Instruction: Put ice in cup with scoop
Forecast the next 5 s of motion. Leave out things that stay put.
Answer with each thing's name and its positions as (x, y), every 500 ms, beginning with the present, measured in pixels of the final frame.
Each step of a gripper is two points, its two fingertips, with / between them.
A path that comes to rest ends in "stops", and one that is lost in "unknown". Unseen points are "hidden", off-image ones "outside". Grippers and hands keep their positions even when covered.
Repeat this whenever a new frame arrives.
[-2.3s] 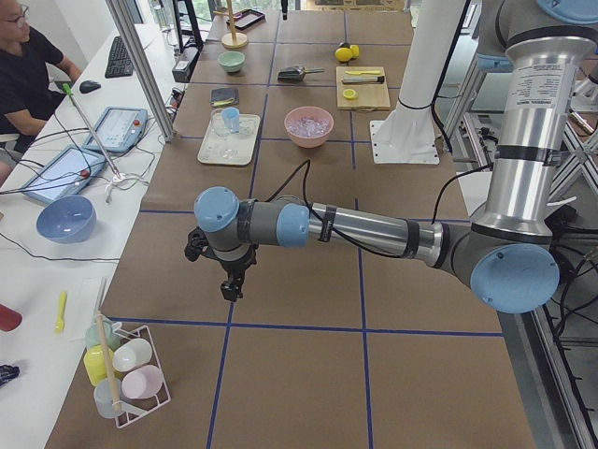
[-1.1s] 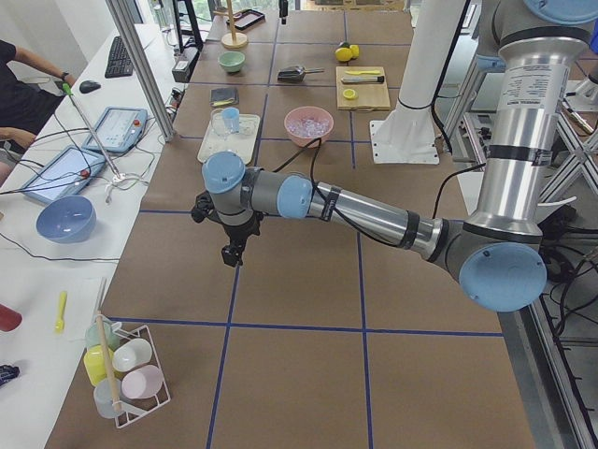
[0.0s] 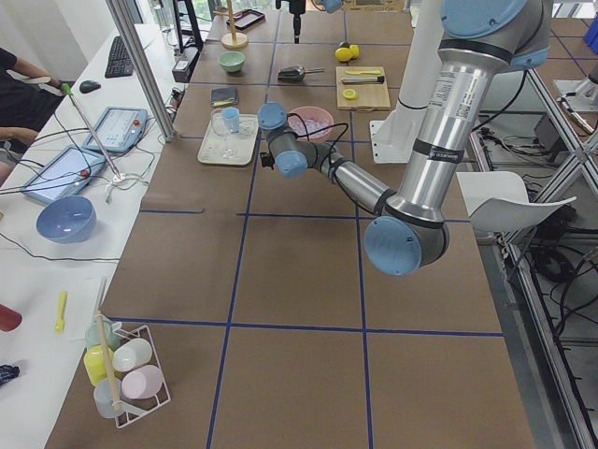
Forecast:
robot's left gripper: (274, 167)/(297, 161) (291, 151)/(313, 151) (302, 149)/(324, 150) (303, 146)/(324, 148) (303, 145)/(324, 146) (303, 144)/(324, 145) (303, 143)/(324, 144) (302, 142)/(324, 143) stops
robot's right gripper: (299, 43)/(298, 37) (305, 50)/(305, 44) (315, 66)/(316, 57) (320, 67)/(322, 59) (319, 74)/(320, 66) (319, 80)/(320, 72) (318, 81)/(319, 75) (317, 77)/(317, 75) (312, 70)/(312, 68) (312, 62)/(311, 60) (312, 64)/(310, 62)

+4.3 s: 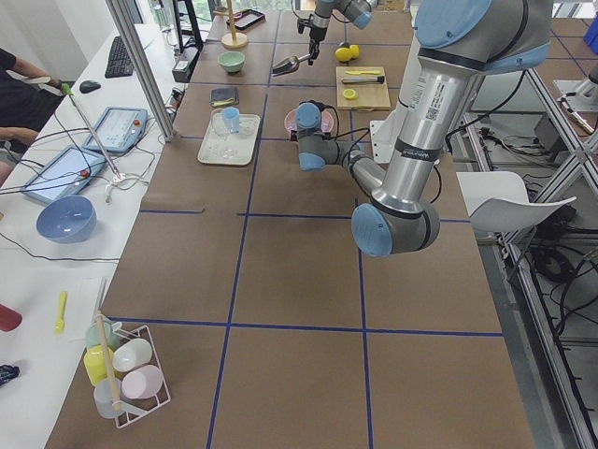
metal scoop: (289, 65) (290, 69) (292, 73) (293, 77) (295, 81) (300, 84) (304, 86) (309, 89) (312, 92) (317, 98) (316, 104)
robot's right gripper: (312, 65)/(311, 63) (312, 63)/(310, 61) (313, 65)/(310, 63) (312, 70)/(309, 68) (310, 66)/(307, 65) (320, 65)/(315, 63) (320, 67)/(316, 66) (319, 65)/(315, 63) (322, 69)/(317, 68) (326, 74)/(321, 73) (324, 82)/(320, 81)

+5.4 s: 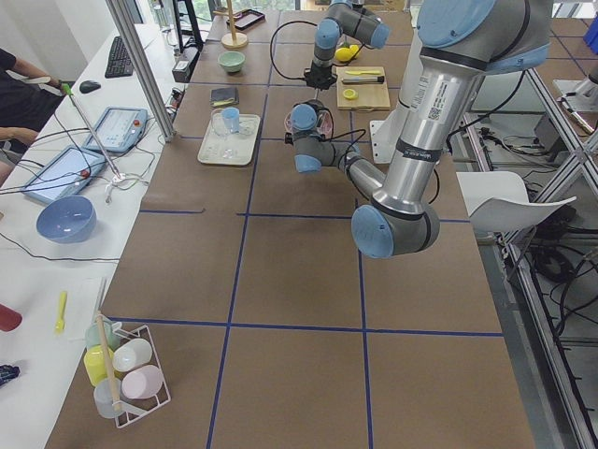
robot's right gripper: (322, 88)/(318, 88) (322, 92)/(318, 91) (322, 96)/(318, 95) (323, 98)/(319, 98) (324, 99)/(320, 98) (324, 98)/(320, 98) (324, 101)/(319, 101) (323, 100)/(319, 100) (324, 98)/(320, 99) (323, 97)/(319, 97) (321, 92)/(317, 92)

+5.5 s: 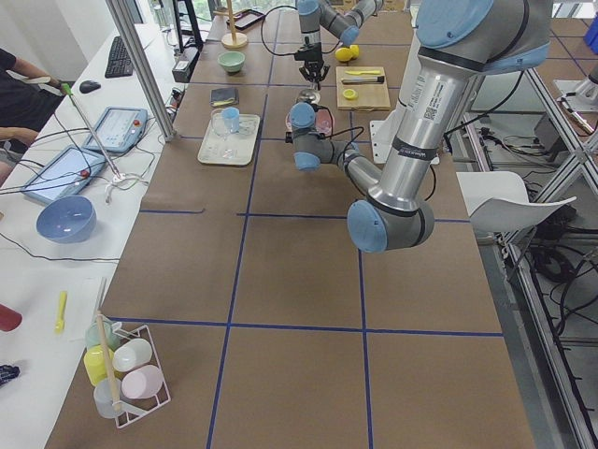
metal scoop: (309, 97) (297, 95) (284, 92) (266, 90) (250, 87) (245, 86) (242, 86) (243, 85) (244, 85) (243, 84) (250, 76)
robot's right gripper: (320, 90)/(316, 90) (318, 88)/(314, 88) (308, 84)/(305, 83) (291, 79)/(289, 78) (277, 82)/(276, 80) (271, 82)/(269, 81) (270, 77)/(268, 76) (271, 75)/(269, 73) (271, 72)/(269, 70) (270, 70)/(268, 68) (277, 63)/(275, 61)

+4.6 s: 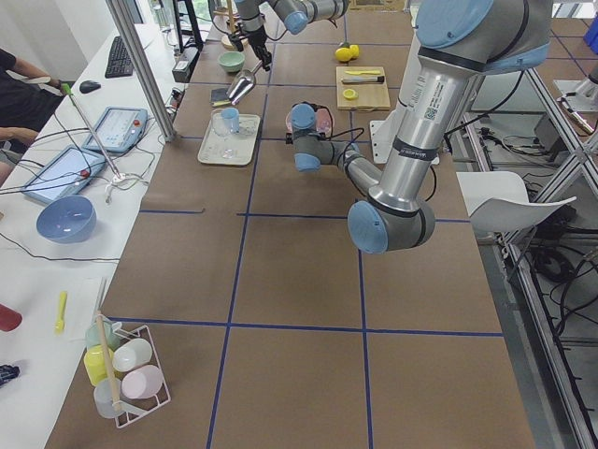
metal scoop: (243, 84) (251, 75) (259, 66) (267, 60) (275, 57) (282, 58) (287, 61) (290, 65) (292, 69) stops
robot's left gripper: (296, 143)/(317, 143) (295, 144)/(317, 144) (284, 139)/(306, 139) (261, 143)/(284, 143) (247, 171)/(271, 166) (231, 200)/(254, 189) (230, 239)/(251, 222) (230, 248)/(250, 229) stops
robot's right gripper: (270, 70)/(268, 68) (279, 62)/(277, 60) (287, 60)/(287, 57) (293, 60)/(293, 58) (300, 58)/(300, 56) (305, 58)/(305, 56) (313, 66)/(313, 64) (315, 71)/(315, 69) (317, 75)/(317, 73) stops

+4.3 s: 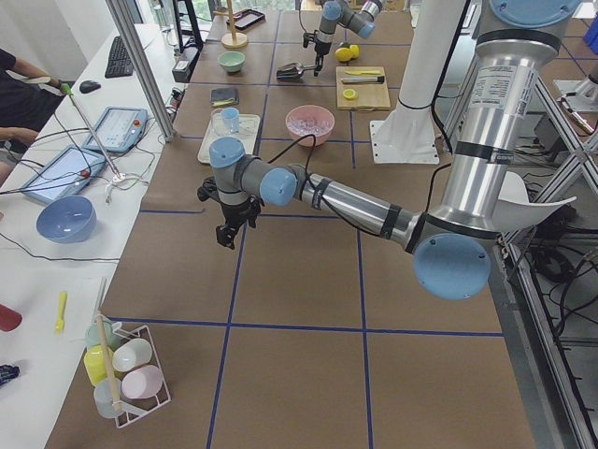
robot's left gripper: (232, 247)/(252, 228) (232, 247)/(252, 227) (232, 247)/(252, 228) (233, 262)/(252, 240) (249, 297)/(263, 268) (261, 316)/(273, 284) (257, 316)/(269, 284) (254, 317)/(267, 286) (251, 313)/(265, 283) (251, 314)/(266, 283) (243, 307)/(260, 278)
robot's right gripper: (317, 75)/(317, 73) (317, 76)/(317, 74) (317, 77)/(318, 69) (314, 68)/(315, 60) (306, 46)/(306, 37) (302, 23)/(301, 14) (304, 12)/(302, 4) (301, 7)/outside stops

